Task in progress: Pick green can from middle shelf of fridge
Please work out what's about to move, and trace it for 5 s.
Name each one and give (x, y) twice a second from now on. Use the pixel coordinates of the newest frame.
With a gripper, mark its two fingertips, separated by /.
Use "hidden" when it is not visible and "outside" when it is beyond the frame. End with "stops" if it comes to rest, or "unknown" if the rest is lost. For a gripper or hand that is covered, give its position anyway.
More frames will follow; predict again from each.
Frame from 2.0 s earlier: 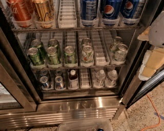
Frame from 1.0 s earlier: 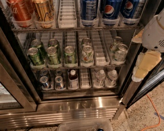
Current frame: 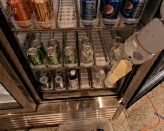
robot gripper: (107, 84)/(114, 52) (96, 84)/(107, 53) (92, 86)/(102, 53) (85, 97)/(96, 64) (77, 106)/(89, 74) (70, 108)/(86, 75) (65, 106)/(84, 75) (64, 101)/(84, 73) (61, 96)/(84, 70) (55, 95)/(80, 71) (49, 92)/(76, 70)

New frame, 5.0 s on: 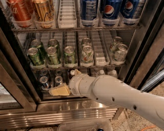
robot gripper: (49, 92)/(76, 70) (47, 88)/(77, 68) (50, 84)/(81, 67) (49, 83)/(80, 66) (47, 81)/(79, 65) (46, 79)/(78, 65) (44, 78)/(77, 65) (46, 74)/(79, 63) (48, 72)/(81, 61) (47, 73)/(80, 61) (47, 72)/(78, 61)

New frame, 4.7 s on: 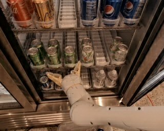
robot gripper: (46, 73)/(79, 61) (48, 71)/(77, 60) (50, 69)/(75, 60) (52, 67)/(74, 59) (55, 67)/(77, 59) (57, 65)/(79, 58) (58, 62)/(78, 56) (60, 60)/(78, 55) (61, 59)/(79, 55) (61, 57)/(79, 53) (62, 56)/(79, 52)

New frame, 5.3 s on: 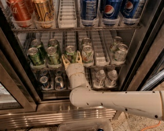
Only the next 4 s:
green can: (71, 55) (71, 55) (70, 54) (69, 53) (69, 51) (69, 50) (68, 50) (70, 52) (73, 55)
robot gripper: (63, 54)/(78, 51) (63, 54)/(78, 51) (62, 54)/(77, 50) (61, 53)/(76, 49) (61, 52)/(76, 47) (60, 50)/(76, 45) (59, 50)/(76, 45) (61, 53)/(77, 47) (63, 56)/(80, 49)

